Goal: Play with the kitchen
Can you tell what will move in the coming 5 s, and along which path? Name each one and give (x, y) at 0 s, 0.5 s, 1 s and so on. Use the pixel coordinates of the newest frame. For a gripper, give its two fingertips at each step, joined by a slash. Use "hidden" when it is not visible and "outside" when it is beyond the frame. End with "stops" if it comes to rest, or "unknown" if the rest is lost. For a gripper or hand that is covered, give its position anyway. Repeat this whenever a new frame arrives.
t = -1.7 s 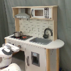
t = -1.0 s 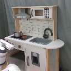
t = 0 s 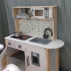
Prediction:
white oven door with window: (3, 63) (3, 63) (3, 63) (3, 63) (3, 63) (3, 63) (3, 63) (3, 63) (3, 63) (4, 63) (7, 62)

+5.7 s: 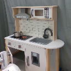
white oven door with window: (10, 62) (13, 62) (15, 61) (16, 60) (16, 60) stops
white robot gripper: (10, 55)/(11, 63) (13, 53)/(14, 60) (17, 53)/(18, 60) (15, 52)/(16, 60) (13, 51)/(14, 59) (10, 49)/(11, 56) (7, 46)/(9, 54) (4, 44)/(7, 52) (2, 43)/(6, 50) (2, 43)/(6, 49) (3, 42)/(8, 48)

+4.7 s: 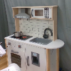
white robot gripper: (2, 43)/(7, 49) (4, 42)/(9, 48) (7, 42)/(11, 48) (8, 42)/(11, 47) (8, 41)/(11, 47) (8, 41)/(11, 46) (9, 42)/(10, 45) (8, 42)/(10, 45) (8, 42)/(10, 45) stops

